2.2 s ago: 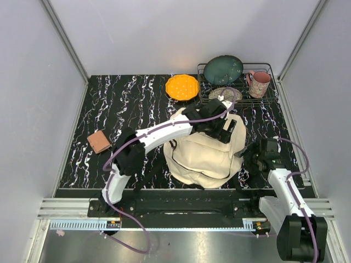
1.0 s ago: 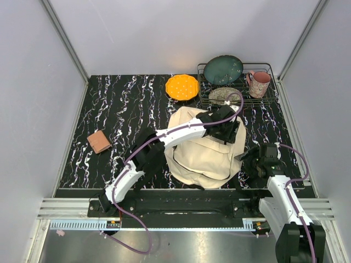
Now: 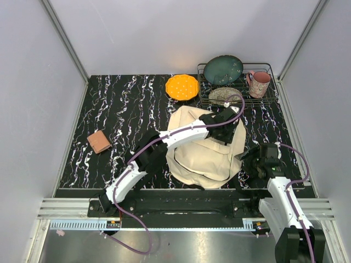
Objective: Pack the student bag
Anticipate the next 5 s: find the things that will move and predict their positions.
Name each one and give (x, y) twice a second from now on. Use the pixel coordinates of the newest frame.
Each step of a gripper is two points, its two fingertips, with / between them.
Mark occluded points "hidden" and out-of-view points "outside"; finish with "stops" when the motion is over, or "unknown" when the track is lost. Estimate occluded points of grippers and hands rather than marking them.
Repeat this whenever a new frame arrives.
cream fabric backpack: (206, 147) (206, 147) (204, 147) (193, 148) (189, 148) stops
robot's left gripper: (224, 139)/(230, 141) (224, 139)/(226, 140) (224, 139)/(224, 139) (206, 142)/(206, 142) (202, 142)/(208, 145) (204, 143)/(211, 147) (208, 145)/(210, 146) (208, 145)/(208, 145) (199, 139)/(202, 140) (201, 139)/(212, 143) (207, 144)/(212, 146)
robot's right gripper: (236, 156)/(242, 166) (236, 156)/(242, 166) (236, 157)/(242, 167) (227, 157)/(232, 166) (215, 158)/(221, 167) stops

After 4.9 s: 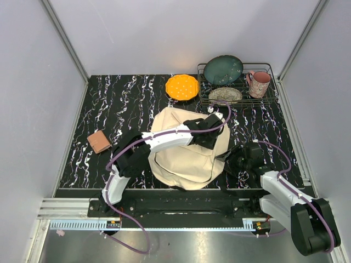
robot's left gripper: (207, 144)/(212, 146) (208, 144)/(216, 146) (210, 145)/(217, 148) (211, 146)/(213, 146) (211, 145)/(211, 145) (204, 139)/(204, 139) (200, 139)/(200, 139) (197, 137)/(197, 137) (176, 133)/(176, 133) (158, 132)/(158, 132) (150, 134)/(163, 136)
robot's right gripper: (216, 158)/(221, 166) (216, 157)/(221, 166) (218, 160)/(224, 168) (223, 162)/(228, 170) (222, 162)/(228, 171) (217, 159)/(222, 167) (213, 154)/(219, 163) (216, 157)/(216, 157) (219, 158)/(219, 158) (221, 158)/(221, 158) (221, 150)/(228, 158)

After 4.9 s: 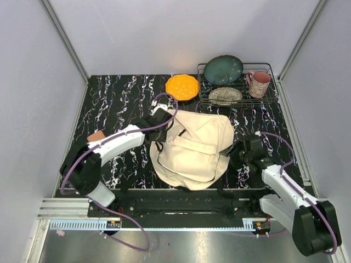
cream fabric backpack: (191, 149) (191, 149) (191, 149) (189, 151) (188, 152) (197, 151) (204, 151) stops
brown leather wallet: (99, 141) (99, 141) (99, 141) (99, 141) (99, 141) hidden hidden (99, 141) (99, 141) (108, 138) (118, 134)
robot's left gripper: (152, 135)/(161, 137) (138, 135)/(158, 135) (127, 143)/(146, 141) (126, 144)/(146, 142) (125, 145)/(145, 142) (107, 147)/(125, 138) (105, 152)/(122, 141) (89, 157)/(100, 141) (91, 150)/(101, 136) (103, 145)/(112, 136) (121, 138)/(123, 137)
robot's right gripper: (221, 152)/(226, 159) (215, 141)/(223, 148) (200, 135)/(209, 140) (192, 148)/(200, 151) (194, 155)/(198, 156) (208, 150)/(208, 150) (212, 147)/(223, 149) (200, 145)/(211, 148) (201, 152)/(211, 156) (198, 154)/(209, 158) (199, 157)/(209, 162)

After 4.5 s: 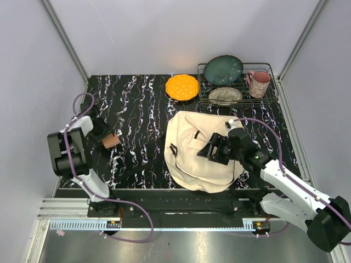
brown leather wallet: (109, 138) (119, 134) (129, 130) (153, 132) (173, 136) (178, 137) (181, 141) (180, 155) (181, 158) (180, 157) (181, 143)
robot's left gripper: (104, 144)/(113, 136) (122, 138)/(123, 136) (128, 135)/(129, 134) (148, 135)/(149, 135) (169, 139)/(170, 139) (173, 140)/(174, 140) (166, 141)/(176, 140) (172, 137)/(180, 141) (178, 143)/(180, 149) (179, 152)/(179, 152) (177, 141)/(177, 141)
robot's right gripper: (198, 154)/(209, 158) (199, 157)/(209, 162) (198, 156)/(207, 162) (190, 151)/(197, 157) (179, 148)/(185, 153) (178, 144)/(181, 147) (182, 149)/(182, 149) (184, 164)/(184, 164) (186, 166)/(186, 166) (184, 166)/(186, 165) (190, 158)/(198, 163)

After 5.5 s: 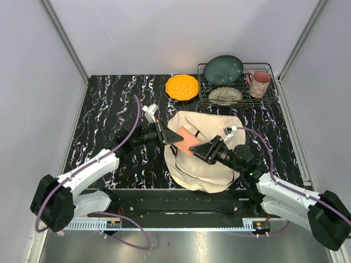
brown leather wallet: (188, 141) (191, 142) (203, 143) (228, 145) (250, 153) (254, 158) (252, 158) (250, 158) (249, 158) (249, 157) (243, 156)
robot's left gripper: (183, 139)/(183, 138) (186, 139)/(186, 139) (189, 141)/(189, 141) (180, 133)/(193, 134) (196, 127)/(209, 138) (197, 130)/(209, 139) (197, 133)/(210, 137) (199, 135)/(211, 137) (200, 137)/(212, 138) (204, 137)/(207, 137) (204, 135)/(204, 135)
robot's right gripper: (190, 148)/(192, 151) (194, 148)/(195, 149) (195, 148)/(195, 148) (226, 142)/(226, 142) (250, 160)/(250, 160) (253, 163)/(253, 163) (250, 163)/(250, 163) (249, 163)/(249, 163) (248, 163)/(248, 163) (249, 163)/(249, 163) (243, 162)/(243, 162)

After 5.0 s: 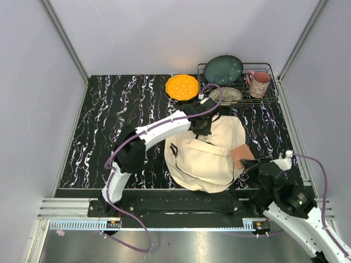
cream fabric backpack: (204, 151) (203, 152) (203, 152) (203, 152) (202, 152) (202, 151) (200, 150) (197, 149) stops
brown leather wallet: (243, 156) (220, 152) (209, 153) (205, 153) (206, 150) (214, 148) (207, 144) (204, 143) (202, 141) (202, 139) (201, 137)
robot's left gripper: (205, 134)/(205, 134) (202, 128)/(202, 128) (200, 129)/(200, 129) (199, 127)/(199, 127) (198, 129)/(198, 129) (199, 129)/(199, 129) (198, 128)/(198, 128) (192, 128)/(192, 128) (194, 128)/(194, 128) stops
robot's right gripper: (242, 162)/(242, 162) (220, 157)/(220, 157) (211, 156)/(211, 156) (206, 158)/(206, 158) (208, 155)/(208, 155) (216, 154)/(216, 154) (207, 149)/(207, 149) (204, 147)/(204, 147) (203, 150)/(203, 150) (211, 143)/(211, 143) (202, 133)/(202, 133)

